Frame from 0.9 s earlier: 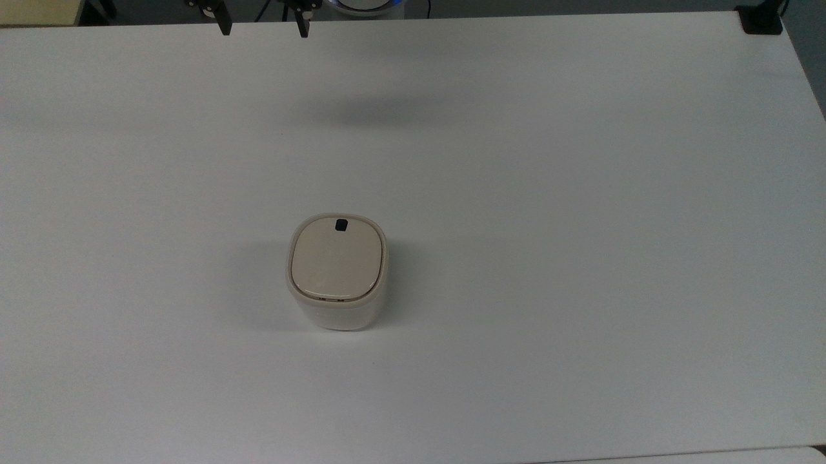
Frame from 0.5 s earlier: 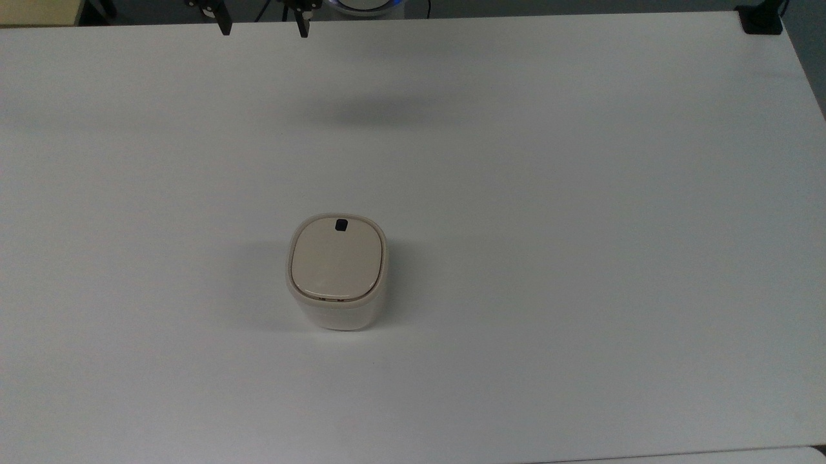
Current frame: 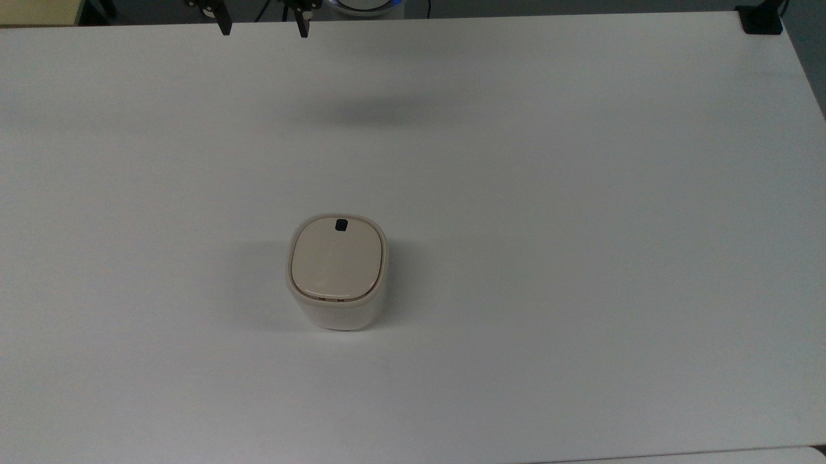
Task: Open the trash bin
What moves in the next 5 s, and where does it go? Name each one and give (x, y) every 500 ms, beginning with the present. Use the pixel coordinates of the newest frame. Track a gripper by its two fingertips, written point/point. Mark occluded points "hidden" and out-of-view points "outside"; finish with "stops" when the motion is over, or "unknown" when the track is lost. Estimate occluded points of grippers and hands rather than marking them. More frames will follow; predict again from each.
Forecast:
black robot gripper: (226, 34)/(305, 36) (226, 33)/(305, 36) (224, 32)/(301, 36) (224, 26)/(302, 30) (226, 27)/(303, 30) (231, 48)/(308, 51) (272, 95)/(331, 95) (314, 151)/(342, 150) (342, 209)/(355, 209) (361, 245)/(371, 245) (345, 247)/(352, 247)

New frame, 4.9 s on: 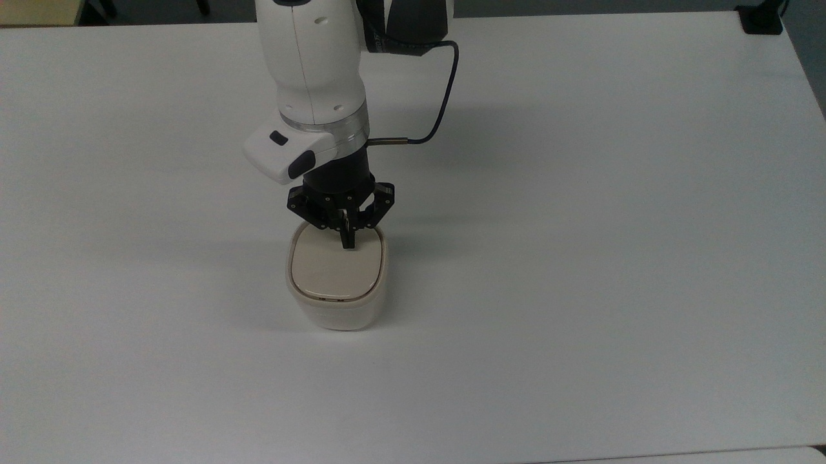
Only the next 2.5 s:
black robot gripper: (346, 247)/(352, 247) (340, 245)/(347, 245) (304, 181)/(327, 182) (261, 105)/(314, 108) (223, 42)/(303, 45) (212, 23)/(292, 27)

